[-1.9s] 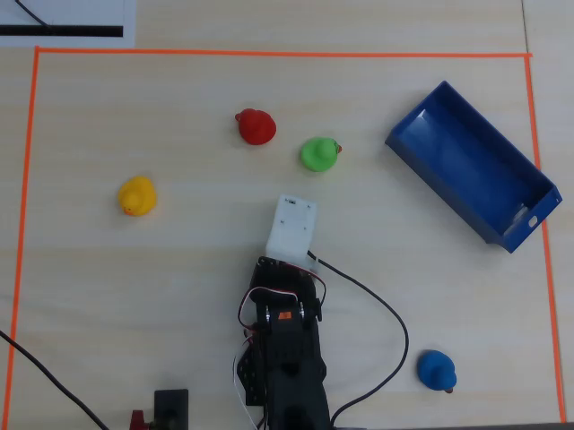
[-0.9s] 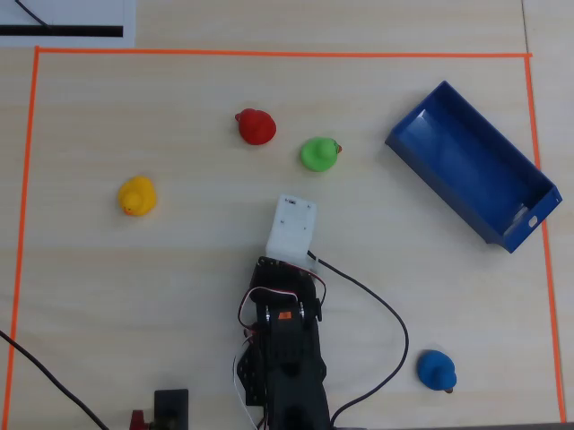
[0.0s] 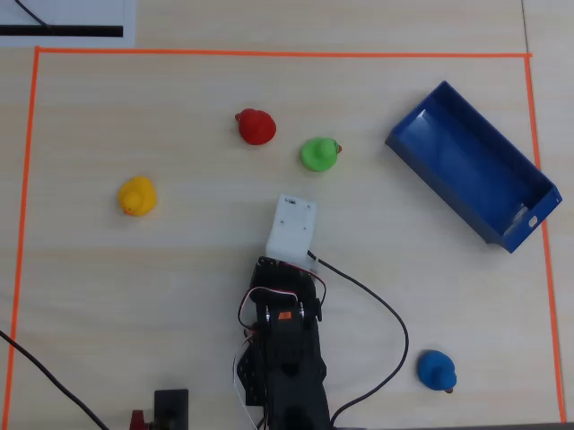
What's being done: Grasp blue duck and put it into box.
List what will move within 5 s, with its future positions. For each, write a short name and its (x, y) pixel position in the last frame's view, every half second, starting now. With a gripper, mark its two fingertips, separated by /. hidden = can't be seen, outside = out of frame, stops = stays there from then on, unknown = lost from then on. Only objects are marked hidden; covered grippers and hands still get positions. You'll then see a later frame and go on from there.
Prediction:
gripper: (278, 264)/(278, 264) (278, 264)/(278, 264) (278, 264)/(278, 264) (278, 264)/(278, 264) (278, 264)/(278, 264) (278, 264)/(278, 264) (278, 264)/(277, 264) (284, 261)/(284, 261) (428, 213)/(404, 185) (525, 319)/(514, 271) (542, 378)/(538, 330)

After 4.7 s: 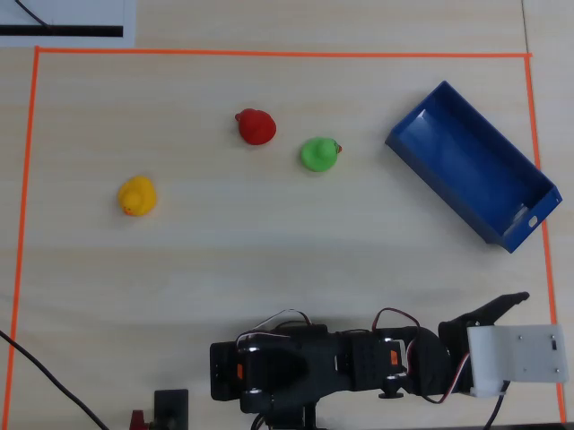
gripper: (541, 354)/(535, 305) (534, 387)/(531, 340) (507, 404)/(507, 359) (475, 407)/(475, 362) (453, 404)/(453, 359) (447, 401)/(446, 395) (509, 311)/(509, 306) (465, 162)/(463, 158) (471, 129)/(469, 125) (487, 129)/(463, 100) (402, 124)/(394, 115)

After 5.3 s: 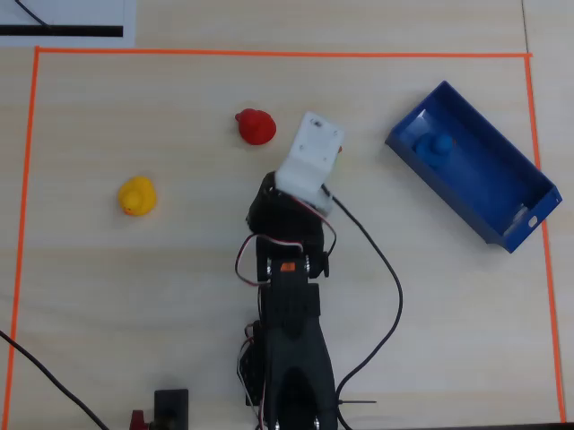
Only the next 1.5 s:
gripper: (287, 173)/(287, 173) (258, 250)/(258, 250) (268, 265)/(268, 265) (268, 265)/(267, 265)

